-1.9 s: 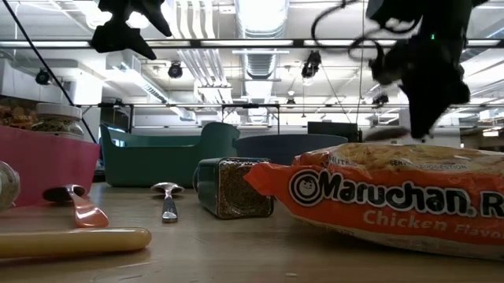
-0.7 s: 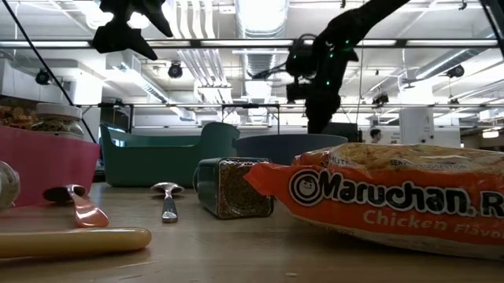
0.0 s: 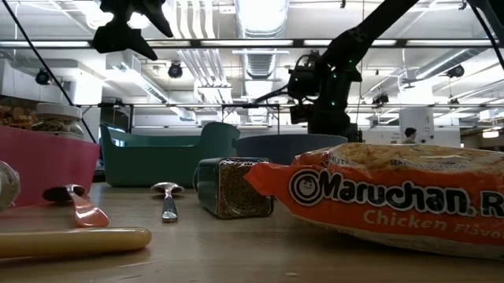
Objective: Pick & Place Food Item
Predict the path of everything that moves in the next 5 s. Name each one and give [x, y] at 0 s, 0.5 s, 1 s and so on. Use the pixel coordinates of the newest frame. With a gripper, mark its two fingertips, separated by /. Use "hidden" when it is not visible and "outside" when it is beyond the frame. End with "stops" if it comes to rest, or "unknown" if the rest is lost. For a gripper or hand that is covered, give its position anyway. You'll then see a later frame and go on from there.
robot's right gripper: [315, 167]/[315, 167] [314, 172]/[314, 172] [320, 179]/[320, 179] [318, 178]/[322, 179] [310, 145]/[318, 150] [352, 103]/[354, 113] [424, 110]/[422, 123] outside/[502, 147] outside outside [472, 156]/[472, 156]

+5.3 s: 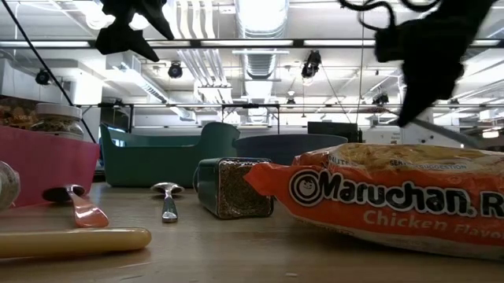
grey-handled utensil: [420, 124] [369, 118] [328, 113] hidden hidden hidden hidden hidden hidden hidden hidden
robot's left gripper: [158, 61]/[171, 40] [158, 61]/[171, 40] [156, 61]/[169, 39] [151, 62]/[164, 40] [151, 62]/[164, 40] [150, 63]/[164, 41] [150, 63]/[163, 41] [150, 63]/[163, 41] [150, 63]/[163, 41] [150, 63]/[164, 41] [153, 82]/[167, 63]
robot's right gripper: [397, 125]/[398, 125] [338, 105]/[339, 105] [311, 118]/[311, 118] [314, 153]/[314, 153] [314, 165]/[314, 165] [313, 172]/[313, 172] [316, 180]/[316, 180] [318, 177]/[320, 178] [315, 168]/[319, 170] [317, 145]/[322, 148] [315, 117]/[322, 123]

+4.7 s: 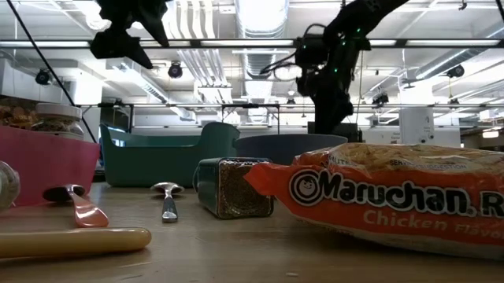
robot's left gripper: [152, 68]/[166, 47] [156, 87]/[168, 69] [145, 80]/[146, 57] [156, 84]/[161, 61] [173, 79]/[178, 57] stops
robot's right gripper: [317, 132]/[323, 137] [316, 111]/[323, 118] [327, 106]/[333, 113] [348, 73]/[356, 86] [380, 103]/[372, 108] [373, 143]/[355, 142] [355, 163]/[336, 160] [354, 173]/[334, 170] [356, 171]/[337, 169] [348, 158]/[332, 157] [349, 153]/[332, 155]

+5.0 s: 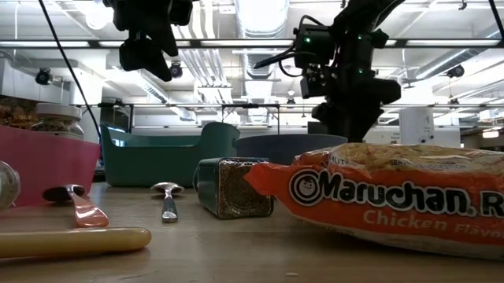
robot's left gripper: [169, 80]/[174, 56] [169, 80]/[174, 56] [169, 80]/[174, 56] [169, 80]/[174, 56] [169, 80]/[174, 56] [169, 80]/[174, 57] [169, 80]/[173, 57] [185, 79]/[193, 61] [218, 45]/[235, 29] outside outside
robot's right gripper: [348, 152]/[332, 154] [349, 152]/[331, 157] [351, 159]/[326, 161] [348, 176]/[320, 173] [354, 188]/[326, 184] [350, 187]/[333, 185] [350, 162]/[337, 162] [332, 99]/[331, 105] outside/[298, 18] outside outside

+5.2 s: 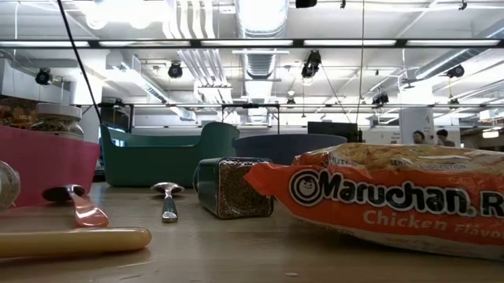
dark green food container: hidden hidden hidden hidden hidden hidden [165, 0] [128, 10] [65, 11] hidden hidden
robot's left gripper: outside outside outside outside outside outside outside [132, 2]/outside outside outside outside
robot's right gripper: outside outside outside outside outside outside outside outside/[281, 18] outside/[306, 19] outside/[322, 21] outside/[321, 20]

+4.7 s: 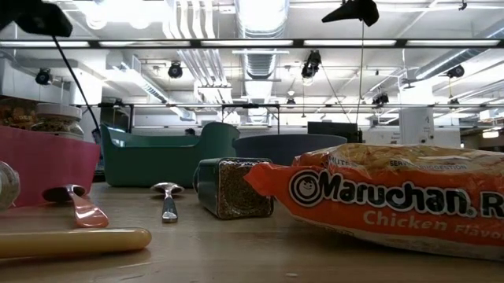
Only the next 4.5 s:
dark green food container: hidden hidden [0, 126] [5, 137] stops
robot's left gripper: outside outside outside outside [7, 134]/outside [8, 122]/outside [26, 101]/[3, 86] [91, 53]/[77, 33] [126, 47]/[117, 28] [147, 44]/[139, 25]
robot's right gripper: outside/[321, 20] outside/[321, 21] outside/[322, 22] outside/[322, 22] outside/[322, 22] outside/[322, 22] [314, 2]/[329, 32] [364, 40]/[390, 62] [399, 59]/[434, 76] [465, 93]/outside

